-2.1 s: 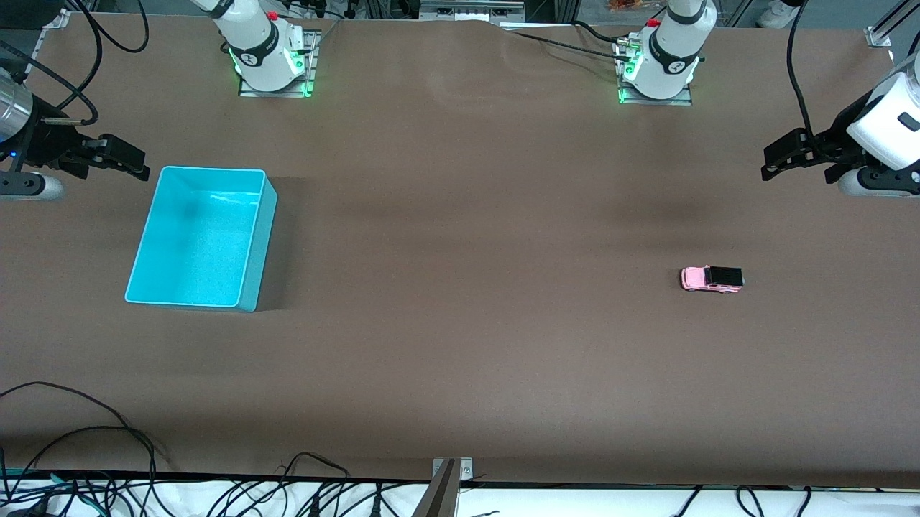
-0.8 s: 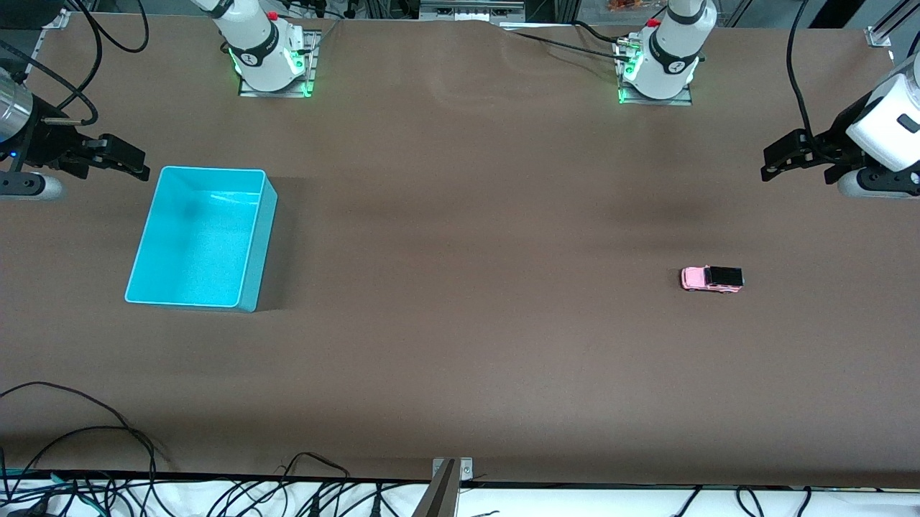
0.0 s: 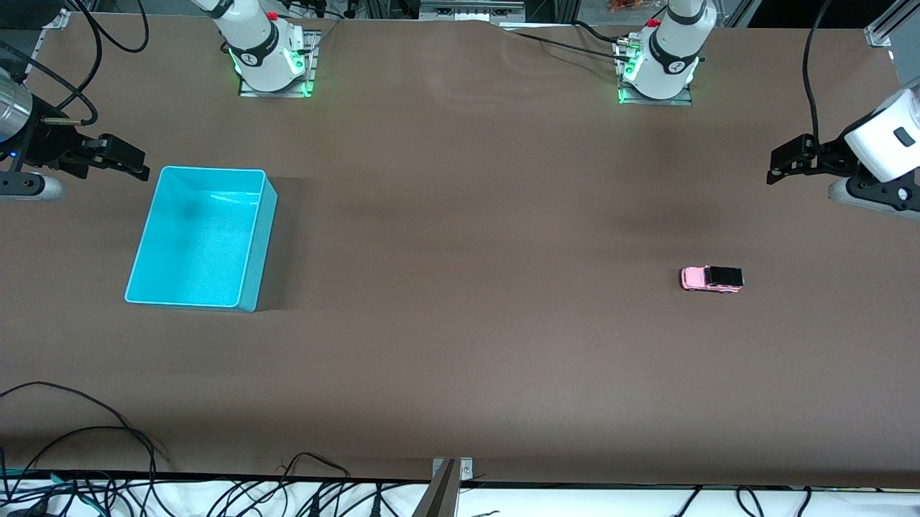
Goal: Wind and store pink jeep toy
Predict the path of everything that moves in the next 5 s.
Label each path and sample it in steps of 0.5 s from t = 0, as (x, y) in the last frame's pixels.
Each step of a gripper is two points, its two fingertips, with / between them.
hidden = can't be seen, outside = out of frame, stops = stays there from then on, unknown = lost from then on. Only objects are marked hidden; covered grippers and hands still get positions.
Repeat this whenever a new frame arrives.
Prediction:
pink toy jeep: (712, 279) (712, 279) (712, 279) (712, 279) (712, 279) (711, 278) (710, 274) (712, 274) (758, 276) (799, 276) (808, 274)
robot's left gripper: (771, 178)/(828, 192) (788, 193)/(830, 230) (781, 238)/(797, 283) (736, 249)/(744, 288) (721, 250)/(727, 287) (712, 256)/(717, 289) (711, 265)/(713, 284) (712, 265)/(715, 284) (759, 266)/(763, 285) (800, 267)/(804, 285) (809, 266)/(813, 285)

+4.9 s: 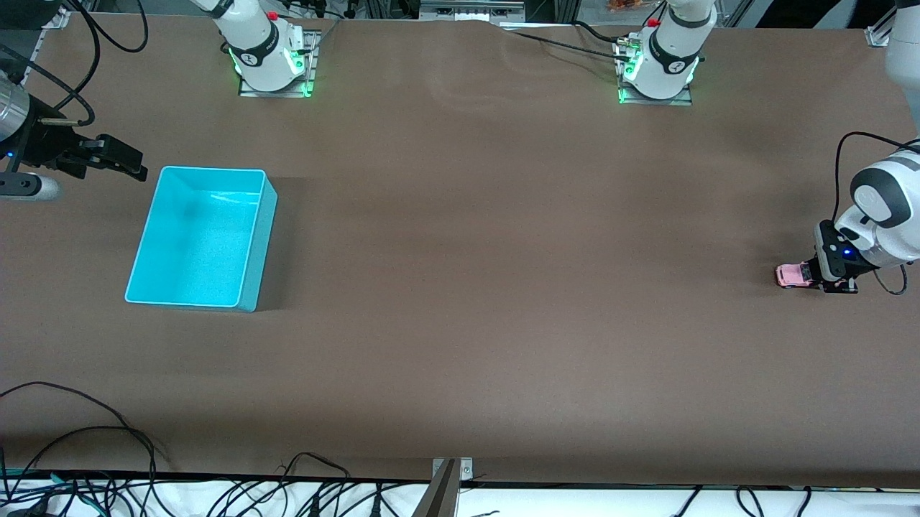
pink toy jeep: (808, 274) (808, 273) (796, 273) (727, 271) (646, 269) (514, 264) (390, 259) (296, 254) stops
robot's left gripper: (808, 266)/(812, 285) (803, 261)/(807, 286) (816, 255)/(819, 292) (827, 239)/(837, 278) (820, 224)/(836, 265) (811, 199)/(834, 241) (809, 186)/(838, 228) (788, 169)/(825, 209) (794, 196)/(842, 229) (762, 169)/(817, 188) (750, 161)/(806, 181)
robot's right gripper: (87, 173)/(141, 175) (87, 173)/(141, 175) (86, 173)/(141, 175) (86, 173)/(141, 175) (86, 173)/(141, 175) (86, 173)/(141, 175) (86, 173)/(141, 175) (86, 173)/(141, 175) (96, 179)/(150, 180) (161, 213)/(209, 191) (221, 260)/(241, 219)

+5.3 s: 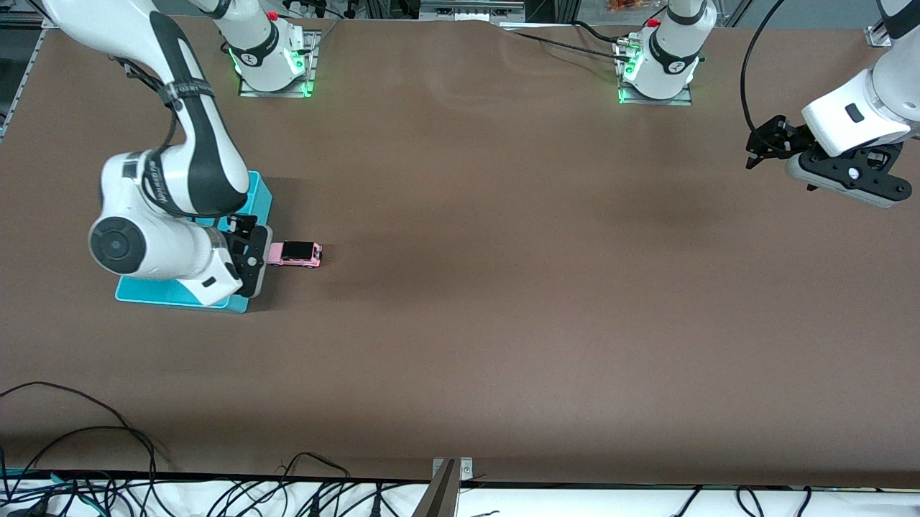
pink toy jeep: (295, 254) (295, 254) (295, 254) (268, 244) (241, 234) (222, 222) (210, 210) (197, 197) (205, 202) (212, 207) (216, 210)
robot's left gripper: (752, 163)/(807, 183) (752, 164)/(806, 183) (758, 162)/(814, 182) (762, 160)/(821, 174) (766, 162)/(825, 175) (766, 162)/(825, 175) (781, 170)/(840, 180) (777, 170)/(837, 181) (770, 170)/(829, 180) stops
robot's right gripper: (248, 274)/(257, 233) (283, 269)/(288, 231) (294, 263)/(296, 231) (294, 263)/(295, 243) (261, 252)/(262, 228) (190, 221)/(191, 196) (189, 204)/(191, 181) (197, 206)/(199, 186) (208, 214)/(209, 195) (210, 219)/(213, 190) (199, 244)/(208, 206)

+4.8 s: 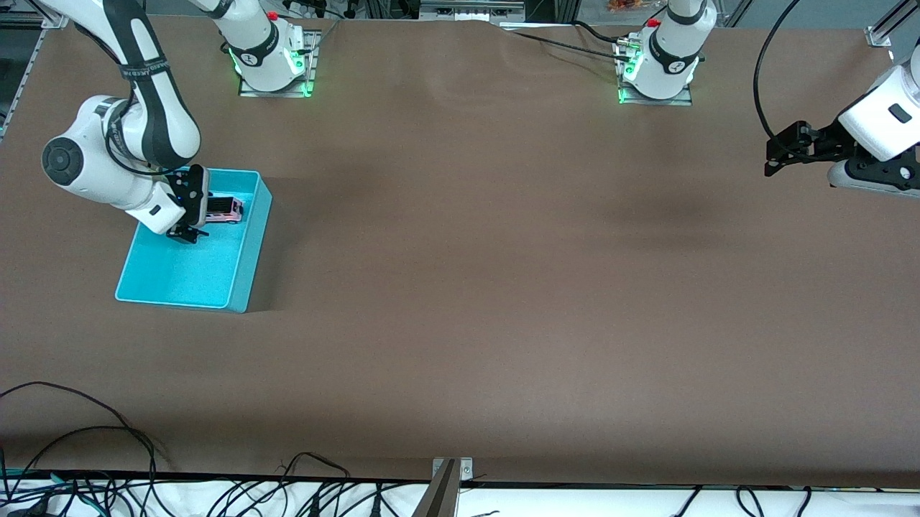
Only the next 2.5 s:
robot's right gripper: (204, 233)/(207, 197) (177, 246)/(201, 208) (119, 224)/(166, 202) (53, 177)/(112, 171) (43, 146)/(102, 144) (45, 141)/(103, 138)

